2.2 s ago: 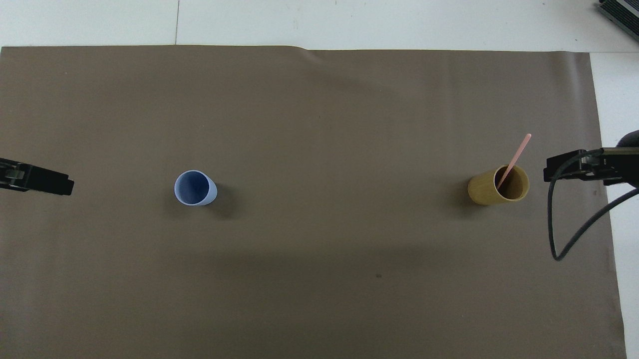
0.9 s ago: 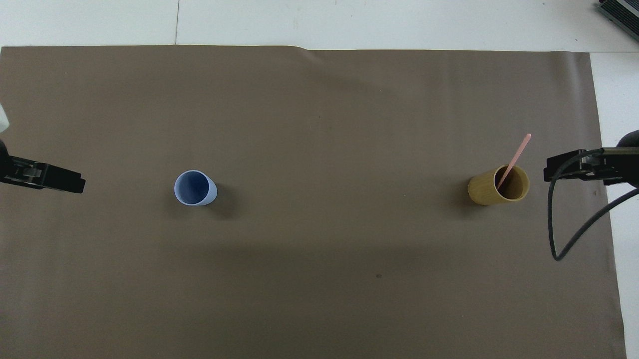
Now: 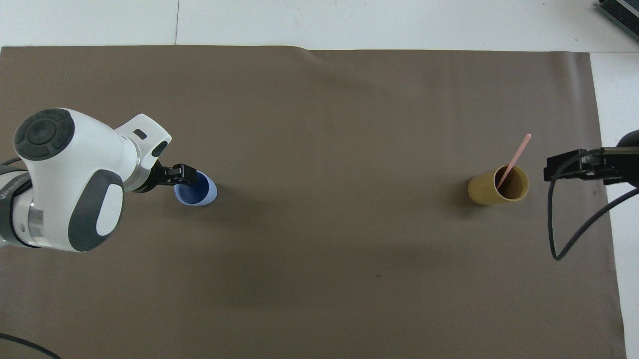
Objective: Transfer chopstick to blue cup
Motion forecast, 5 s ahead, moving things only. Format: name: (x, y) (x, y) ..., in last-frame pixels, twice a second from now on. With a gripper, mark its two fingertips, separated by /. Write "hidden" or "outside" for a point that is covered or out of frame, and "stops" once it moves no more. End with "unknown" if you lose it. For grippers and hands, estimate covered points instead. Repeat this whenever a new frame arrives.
blue cup: (196, 188) (196, 188) (198, 190) (179, 173) (209, 167) (285, 163) (296, 164) (308, 170) (322, 180) (326, 185) (326, 187)
robot's left gripper: (188, 180)/(148, 184) (201, 193)/(164, 197) (189, 192)/(183, 193) (165, 176)/(163, 176) (199, 172)/(197, 172) (270, 167)/(268, 167) (282, 167)/(280, 167) (297, 173)/(296, 174) (307, 182)/(306, 183) (316, 185)/(301, 187) (310, 164)/(271, 171)
robot's right gripper: (605, 178)/(549, 174) (605, 178)/(549, 174) (605, 177)/(549, 174) (605, 177)/(549, 175) (605, 177)/(549, 175) (605, 177)/(549, 175) (605, 177)/(549, 175) (605, 177)/(549, 175) (605, 177)/(549, 175) (605, 177)/(549, 175) (606, 159)/(550, 156)

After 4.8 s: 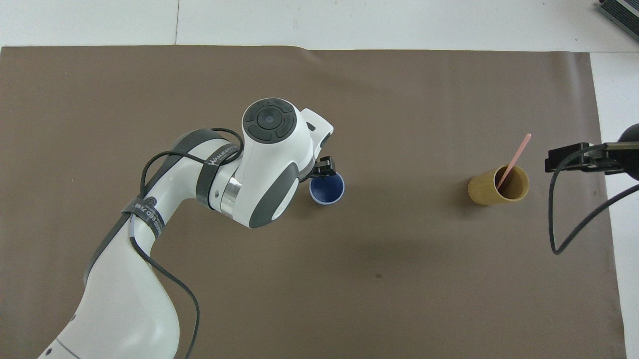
pink chopstick: (512, 164) (512, 164) (512, 164) (512, 164) (512, 164) (523, 160) (537, 155) (484, 150) (383, 150) (342, 165) (333, 176)
robot's left gripper: (320, 175)/(284, 180) (276, 147)/(234, 155) (205, 149)/(160, 148) (130, 146)/(86, 140) (74, 146)/(22, 138) (46, 179)/outside (37, 194)/outside (38, 196)/outside (39, 203)/outside stops
robot's right gripper: (606, 168)/(550, 166) (590, 135)/(538, 132) (571, 120)/(524, 116) (551, 126)/(514, 124) (527, 133)/(517, 133) (539, 125)/(535, 125) (573, 114)/(568, 114) (524, 109)/(520, 109) (404, 110)/(400, 110) (355, 125)/(351, 125) (346, 144)/(343, 144)

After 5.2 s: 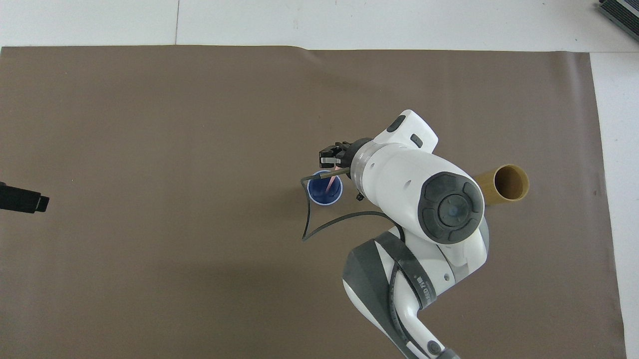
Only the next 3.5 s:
robot's right gripper: (344, 145)/(339, 146) (359, 142)/(326, 143) (463, 135)/(417, 128) (559, 165)/(505, 159) (596, 158)/(538, 149) (616, 170)/(557, 159) (610, 173)/(553, 165) (605, 175)/(548, 169)

